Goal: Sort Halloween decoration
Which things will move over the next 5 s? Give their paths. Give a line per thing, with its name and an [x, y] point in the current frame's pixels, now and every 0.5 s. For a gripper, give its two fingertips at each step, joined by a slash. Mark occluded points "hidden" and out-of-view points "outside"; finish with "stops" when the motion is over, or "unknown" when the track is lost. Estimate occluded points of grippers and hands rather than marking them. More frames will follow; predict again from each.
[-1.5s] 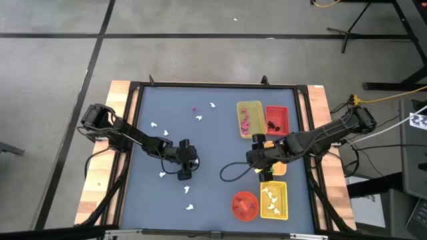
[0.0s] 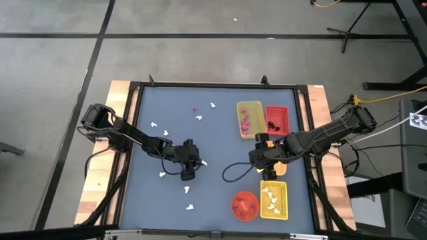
white ghost figure: [203, 163] [216, 161] [239, 167] [265, 186] [267, 192] [269, 197] [271, 203] stops
robot's left gripper: [203, 162]/[203, 164] [215, 161]/[215, 162] [238, 166]/[238, 169] [263, 185]/[263, 187] [273, 198]/[273, 200] [271, 193]/[271, 198] [271, 191]/[271, 200] [271, 190]/[271, 198] [259, 177]/[260, 186] [218, 152]/[219, 161] [180, 138]/[183, 146]
robot's right gripper: [255, 164]/[253, 154] [260, 160]/[258, 150] [265, 157]/[263, 147] [266, 154]/[265, 143] stops

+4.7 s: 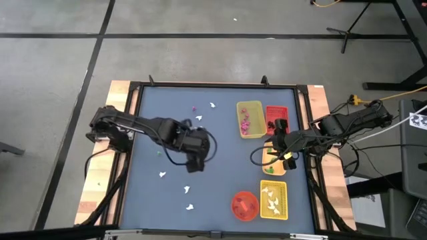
robot's left gripper: [198, 143]/[201, 151] [169, 140]/[172, 146] [150, 148]/[153, 154] [151, 145]/[155, 150] [157, 146]/[161, 151] [159, 148]/[162, 154] [160, 149]/[163, 155] [159, 150]/[162, 156] [160, 152]/[162, 155] [161, 154]/[162, 154] [186, 153]/[187, 154]
robot's right gripper: [267, 153]/[265, 143] [267, 153]/[265, 143] [267, 153]/[266, 143] [267, 153]/[266, 143] [267, 153]/[266, 143] [267, 153]/[266, 143] [267, 153]/[266, 143] [267, 153]/[266, 143] [267, 153]/[266, 143] [266, 153]/[265, 143] [247, 161]/[246, 151]

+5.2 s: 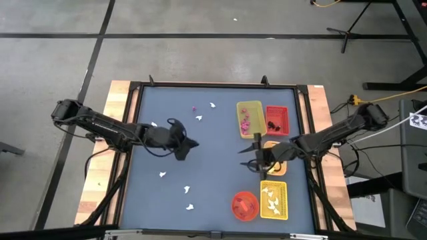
small green decoration: hidden hidden hidden hidden hidden hidden [204, 141] [216, 140] [238, 141] hidden [274, 159]
robot's right gripper: [241, 163]/[239, 153] [224, 149]/[225, 139] [207, 143]/[208, 133] [201, 145]/[202, 135] [201, 144]/[201, 138] [201, 142]/[201, 139] [202, 141]/[202, 138] [217, 141]/[217, 138] [251, 146]/[250, 143] [274, 153]/[273, 150] [274, 153]/[273, 150]

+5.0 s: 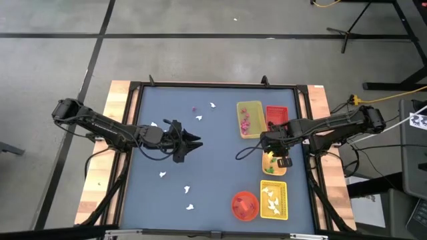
robot's left gripper: [202, 139]/[203, 144] [202, 139]/[203, 144] [202, 139]/[203, 144] [199, 137]/[201, 142] [199, 116]/[202, 120] [195, 104]/[199, 107] stops

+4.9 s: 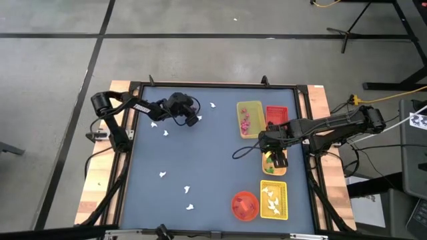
small pink decoration: hidden hidden hidden hidden hidden [249, 115] [253, 115] hidden [252, 129] stops
robot's left gripper: [194, 105]/[197, 109] [196, 107]/[197, 109] [196, 108]/[196, 108] [206, 106]/[206, 106] [227, 101]/[228, 101] [251, 116]/[251, 117] [255, 116]/[256, 117] [254, 113]/[257, 119] [254, 113]/[257, 119] [254, 112]/[257, 118] [237, 114]/[240, 121]
robot's right gripper: [269, 157]/[267, 147] [269, 157]/[267, 147] [269, 157]/[267, 147] [269, 157]/[267, 147] [269, 157]/[267, 147] [268, 157]/[266, 148] [267, 157]/[265, 148] [267, 157]/[265, 148] [267, 157]/[265, 148] [267, 157]/[265, 147] [255, 143]/[256, 133]

